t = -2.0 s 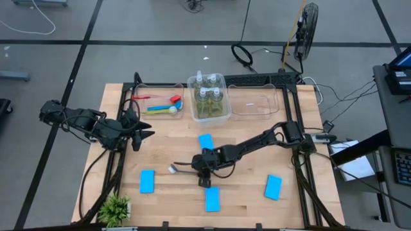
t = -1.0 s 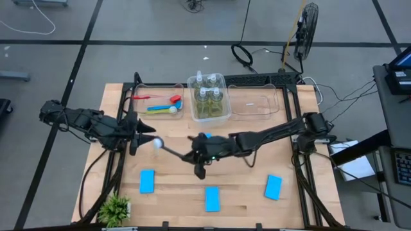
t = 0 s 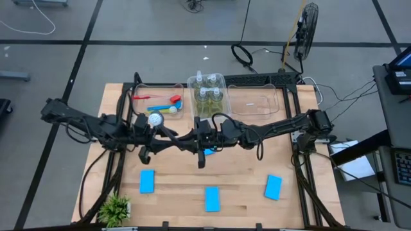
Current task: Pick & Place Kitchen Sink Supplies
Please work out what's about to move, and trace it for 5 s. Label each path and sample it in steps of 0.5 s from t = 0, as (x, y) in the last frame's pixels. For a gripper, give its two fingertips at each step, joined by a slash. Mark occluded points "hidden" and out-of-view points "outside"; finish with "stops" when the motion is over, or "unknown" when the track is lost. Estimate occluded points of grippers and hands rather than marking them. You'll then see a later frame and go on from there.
dark-handled dish brush: (163, 128) (164, 126) (161, 122) (159, 118) (156, 114) (155, 103) (156, 98) hidden (155, 101) (156, 102) (157, 104)
robot's left gripper: (179, 135)/(176, 143) (180, 135)/(180, 136) (180, 134)/(179, 135) (178, 130)/(177, 131) (169, 121)/(169, 122) (156, 108)/(157, 109) (147, 104)/(147, 104) (136, 94)/(136, 95) (141, 98)/(141, 99) (151, 102)/(151, 103) (151, 102)/(151, 103)
robot's right gripper: (174, 142)/(174, 142) (174, 141)/(174, 140) (174, 144)/(174, 140) (174, 143)/(174, 139) (177, 151)/(177, 142) (189, 157)/(188, 148) (214, 148)/(213, 139) (234, 147)/(231, 139) stops

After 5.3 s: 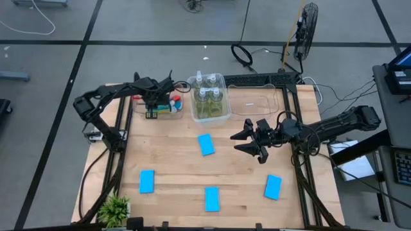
blue sponge: (147, 181) (147, 181) (147, 181) (147, 181) (147, 181) (147, 181) (147, 181) (147, 181) (147, 181) (151, 182) (165, 180)
robot's left gripper: (151, 105)/(151, 106) (150, 107)/(150, 109) (151, 105)/(151, 109) (143, 91)/(144, 102) (138, 102)/(146, 111) (144, 137)/(153, 141) (140, 159)/(151, 161) (143, 172)/(153, 172) (146, 180)/(156, 179) (150, 183)/(156, 183) (164, 180)/(165, 180)

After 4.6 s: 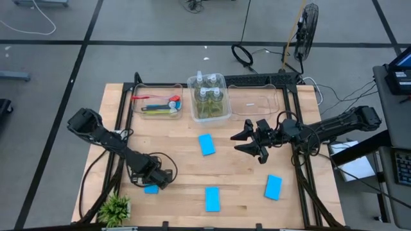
blue sponge: (152, 182) (169, 179) (186, 164) (202, 149) (218, 139) (219, 114) (221, 107) (222, 108) (222, 107) (234, 99) (246, 91)
robot's left gripper: (153, 182)/(156, 182) (171, 179)/(171, 179) (197, 167)/(197, 167) (206, 150)/(206, 150) (219, 146)/(219, 146) (222, 111)/(222, 111) (223, 106)/(223, 106) (224, 107)/(224, 107) (223, 108)/(223, 108) (224, 110)/(225, 112) (211, 107)/(213, 114)
robot's right gripper: (234, 147)/(230, 139) (234, 147)/(230, 139) (234, 152)/(230, 144) (235, 156)/(231, 148) (236, 154)/(231, 139) (234, 131)/(240, 116) (227, 126)/(235, 112) (225, 121)/(232, 109) (227, 114)/(229, 111) (234, 110)/(234, 110) (255, 94)/(255, 94)

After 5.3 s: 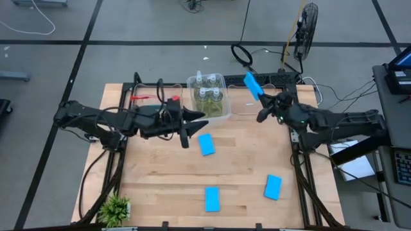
blue sponge: (254, 86) (257, 93) (260, 99) (260, 101) (260, 104) (259, 106) stops
robot's left gripper: (206, 115)/(209, 122) (203, 122)/(206, 129) (198, 118)/(202, 125) (199, 117)/(202, 124) (199, 117)/(202, 124) (199, 117)/(202, 124) (196, 129)/(198, 137) (195, 135)/(196, 142) (193, 129)/(196, 137) stops
robot's right gripper: (258, 94)/(258, 94) (260, 97)/(260, 97) (261, 104)/(261, 104) (261, 105)/(261, 105) (260, 105)/(261, 105) (259, 104)/(263, 105) (248, 108)/(251, 107) (251, 149)/(250, 147) (280, 184)/(281, 183) (280, 185)/(284, 184) (279, 186)/(287, 185)

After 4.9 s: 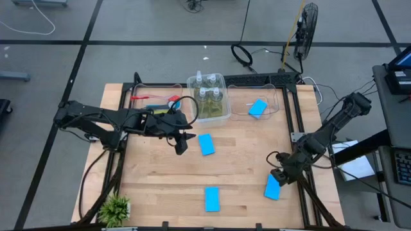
blue sponge: (273, 187) (273, 187) (273, 188) (271, 189) (266, 185) (255, 172) (254, 168) (258, 163) (259, 145) (261, 128) (275, 99)
robot's right gripper: (281, 187)/(289, 185) (277, 187)/(286, 186) (272, 186)/(281, 185) (272, 184)/(277, 184) (267, 180)/(268, 180) (256, 169)/(257, 169) (250, 160)/(250, 160) (275, 171)/(274, 170) (282, 169)/(281, 168) (266, 124)/(266, 124) (281, 95)/(281, 95)

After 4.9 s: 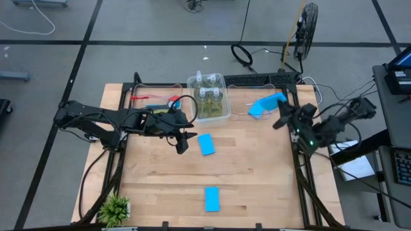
blue sponge: (274, 101) (283, 87) (282, 84) (287, 74) (273, 71) (254, 69) (251, 76) (256, 87) (259, 101) (259, 103) (259, 105)
robot's right gripper: (278, 100)/(278, 100) (288, 86)/(288, 86) (288, 83)/(288, 83) (292, 70)/(293, 70) (283, 66)/(284, 65) (258, 66)/(258, 65) (254, 72)/(255, 72) (258, 84)/(258, 84) (261, 99)/(261, 99) (260, 102)/(262, 101) (258, 101)/(263, 100)

